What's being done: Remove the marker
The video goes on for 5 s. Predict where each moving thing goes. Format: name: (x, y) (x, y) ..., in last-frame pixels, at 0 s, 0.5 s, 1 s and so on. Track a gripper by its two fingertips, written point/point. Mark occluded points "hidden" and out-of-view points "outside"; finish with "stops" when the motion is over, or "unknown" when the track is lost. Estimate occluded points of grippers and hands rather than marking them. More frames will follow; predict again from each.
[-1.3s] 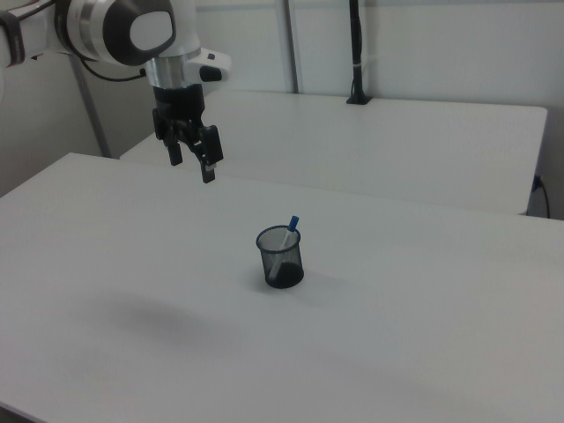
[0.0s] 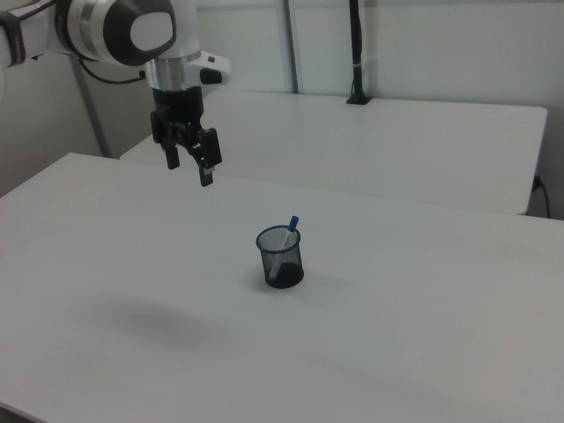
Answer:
blue and white marker: (283, 249) (283, 249) (283, 249) (283, 249) (283, 249) (283, 249) (283, 249) (283, 249) (283, 249) (284, 249) (279, 228)
gripper: (208, 184)/(178, 168) (208, 184)/(177, 169) (207, 184)/(177, 169) (207, 184)/(177, 169) (213, 184)/(182, 170) (271, 194)/(239, 179) (300, 211)/(270, 195) (303, 222)/(275, 207) (308, 223)/(287, 210) (303, 222)/(295, 218) (300, 220)/(295, 217)

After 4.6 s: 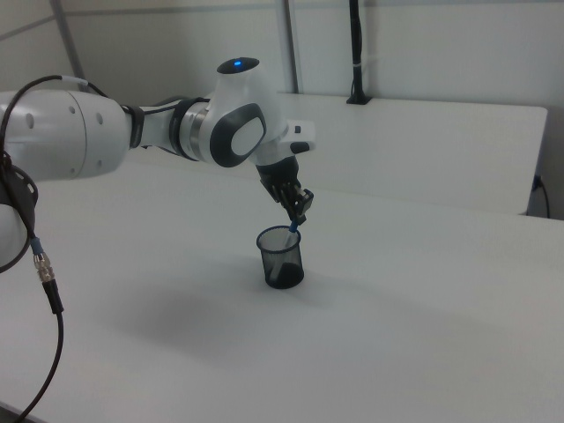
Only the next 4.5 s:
blue and white marker: (284, 249) (278, 221) (272, 193) (248, 195) (200, 234) (167, 265) (166, 280) (166, 291) stops
gripper: (303, 222)/(296, 218) (301, 215)/(296, 212) (299, 161)/(294, 159) (261, 159)/(256, 156) (200, 206)/(195, 205) (185, 239)/(180, 238) (180, 252)/(173, 251) (187, 250)/(170, 247) (205, 215)/(174, 209) (209, 185)/(177, 176)

